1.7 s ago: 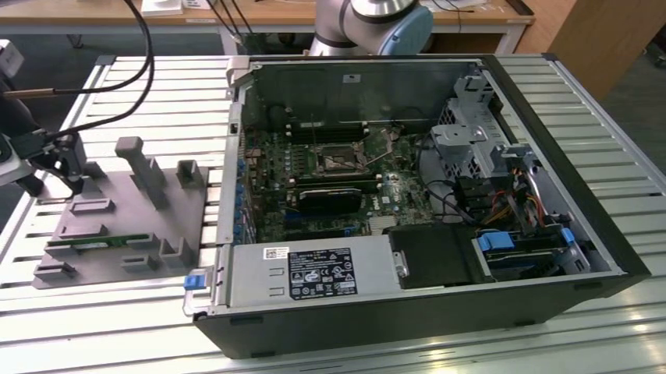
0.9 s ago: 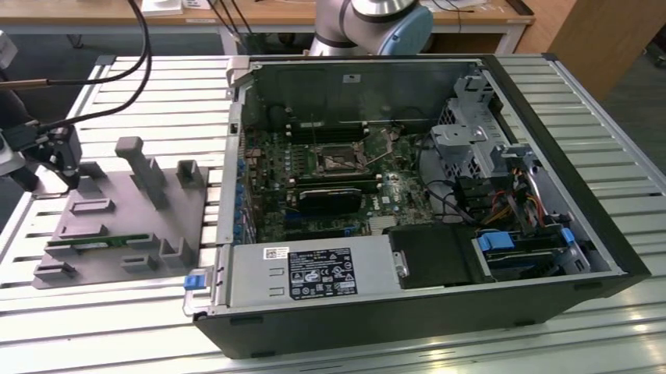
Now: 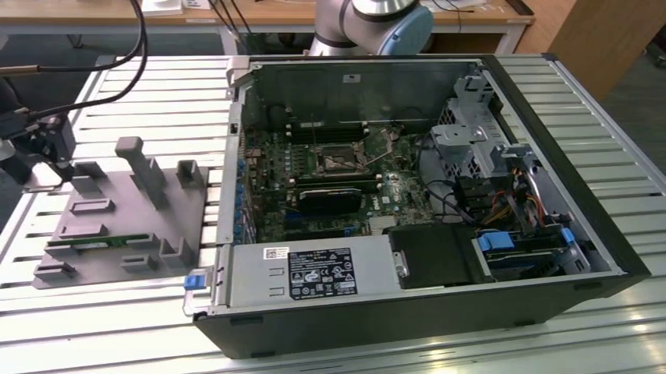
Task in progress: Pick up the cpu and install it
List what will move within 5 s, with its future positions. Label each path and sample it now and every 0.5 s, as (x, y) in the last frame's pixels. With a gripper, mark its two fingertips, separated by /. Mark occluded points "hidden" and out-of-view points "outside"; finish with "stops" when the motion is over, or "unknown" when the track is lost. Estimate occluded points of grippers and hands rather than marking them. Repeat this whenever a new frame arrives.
silver square CPU: (42, 177) (39, 174) (36, 170) (33, 166) (30, 163) (26, 159) (24, 156) (21, 153) (18, 149) (12, 141) (7, 132)
gripper: (77, 206)/(42, 210) (74, 203)/(39, 207) (71, 200)/(35, 204) (69, 198)/(33, 201) (67, 195)/(30, 199) (64, 192)/(27, 196) (62, 189)/(24, 193) (60, 187)/(22, 190) (57, 183)/(19, 187) (52, 177)/(13, 180) (46, 170)/(6, 174)

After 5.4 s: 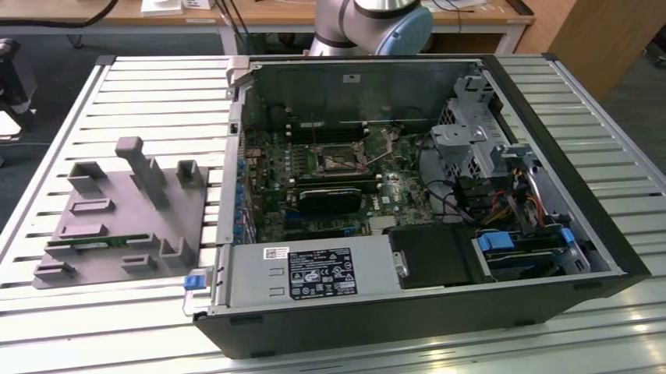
silver square CPU: (2, 126) hidden hidden hidden hidden hidden (6, 90) (15, 90) (25, 90) (34, 90) (44, 89)
gripper: (40, 163)/outside (32, 153)/outside (25, 144)/outside (19, 136)/outside (21, 134)/outside (32, 133)/outside (45, 131)/(0, 135) (54, 130)/(11, 133) (64, 129)/(21, 132) (74, 128)/(31, 131) (84, 127)/(41, 131)

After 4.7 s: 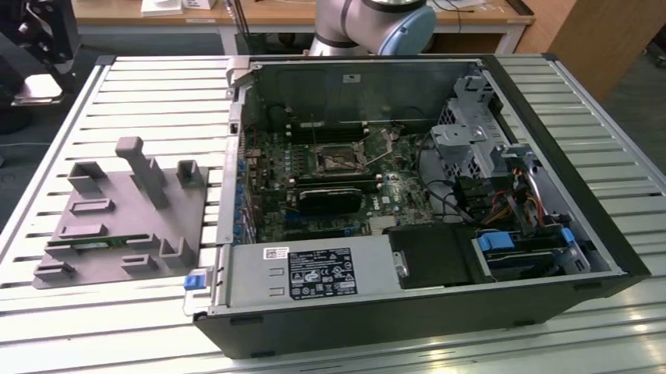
silver square CPU: (38, 89) (48, 89) (57, 89) (65, 88) (72, 88) (79, 88) (87, 87) (95, 85) (104, 83) (117, 81) (129, 80)
gripper: (78, 128)/(35, 131) (87, 127)/(44, 130) (95, 126)/(53, 129) (102, 126)/(59, 129) (108, 125)/(66, 128) (115, 124)/(73, 127) (122, 123)/(80, 127) (129, 123)/(87, 126) (137, 121)/(96, 124) (148, 118)/(108, 121) (160, 116)/(119, 119)

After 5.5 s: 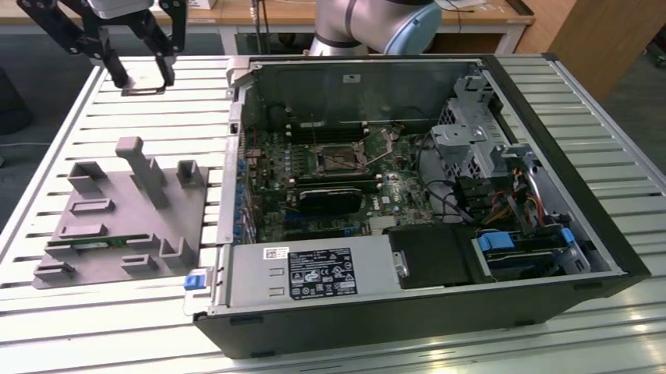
silver square CPU: (143, 79) (155, 78) (166, 77) (177, 76) (187, 75) (197, 75) (207, 74) (214, 73) (221, 73) (227, 73) (235, 72)
gripper: (172, 114)/(132, 117) (184, 113)/(144, 115) (194, 111)/(155, 114) (203, 109)/(165, 112) (213, 108)/(174, 111) (223, 106)/(185, 109) (231, 106)/(193, 108) (239, 105)/(201, 108) (244, 104)/(206, 107) (250, 104)/(213, 107) (258, 103)/(221, 105)

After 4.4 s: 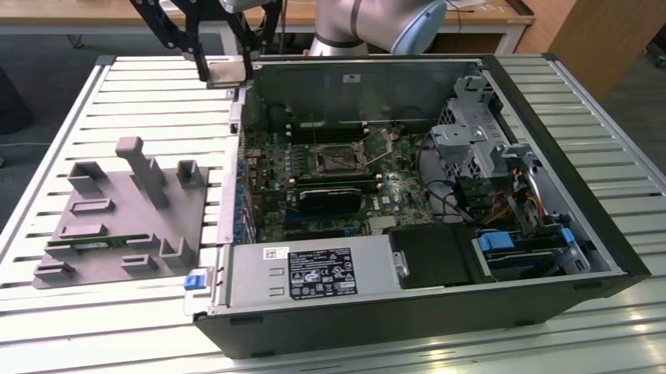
silver square CPU: (226, 73) (234, 72) (241, 72) (246, 70) (250, 68) (254, 66) (259, 65) (269, 63) (282, 60) (297, 58) (311, 58)
gripper: (248, 104)/(211, 107) (257, 103)/(220, 106) (263, 102)/(226, 104) (266, 100)/(229, 102) (269, 98)/(233, 100) (273, 95)/(237, 97) (278, 93)/(243, 95) (286, 90)/(251, 92) (299, 86)/(264, 88) (313, 83)/(279, 85) (327, 82)/(294, 84)

